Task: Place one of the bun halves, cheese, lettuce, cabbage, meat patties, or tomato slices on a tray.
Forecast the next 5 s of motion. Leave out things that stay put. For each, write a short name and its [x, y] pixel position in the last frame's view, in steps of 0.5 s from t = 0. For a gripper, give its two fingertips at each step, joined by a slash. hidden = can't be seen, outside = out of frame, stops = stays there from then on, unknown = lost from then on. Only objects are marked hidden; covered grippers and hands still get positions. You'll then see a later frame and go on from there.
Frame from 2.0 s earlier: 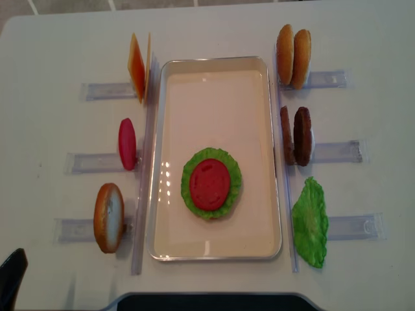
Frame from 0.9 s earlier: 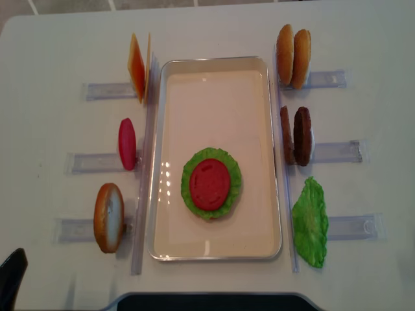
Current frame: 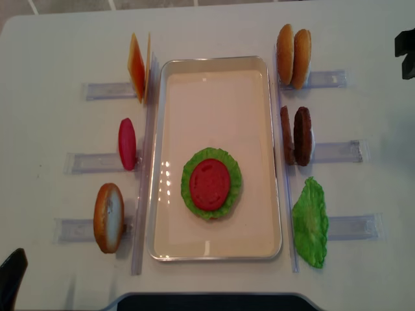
right gripper: [405, 77]/[414, 78] [393, 75]/[413, 76] [353, 78]/[390, 80] [306, 85]/[340, 87] [279, 112]/[313, 111] [269, 120]/[301, 115] [270, 129]/[302, 123] [270, 130]/[302, 124] [270, 135]/[302, 129] [267, 135]/[298, 129] [278, 137]/[297, 132]

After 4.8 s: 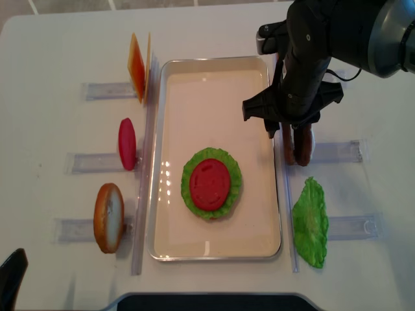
brown meat patty: [287, 135] [292, 138] [286, 126] [263, 122] [231, 136] [207, 151] [204, 160] [202, 171] [203, 176] [207, 176] [208, 177]
right gripper: [271, 137]/[296, 132] [285, 136]/[299, 132] [285, 121]/[294, 118] [265, 115]/[274, 114] [235, 129]/[245, 130] [211, 147]/[222, 150] [208, 156]/[219, 159] [207, 165]/[217, 167] [207, 169]/[217, 172] [211, 169]/[221, 171] [209, 168]/[225, 172]

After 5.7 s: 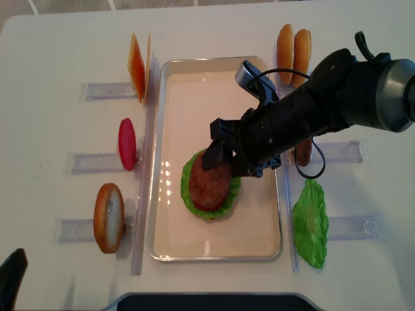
right gripper: [205, 167]/[232, 175] [223, 155]/[249, 161] [241, 129]/[270, 131] [266, 104]/[297, 101] [326, 87]/[359, 86] [389, 79]/[402, 80] outside outside outside outside outside

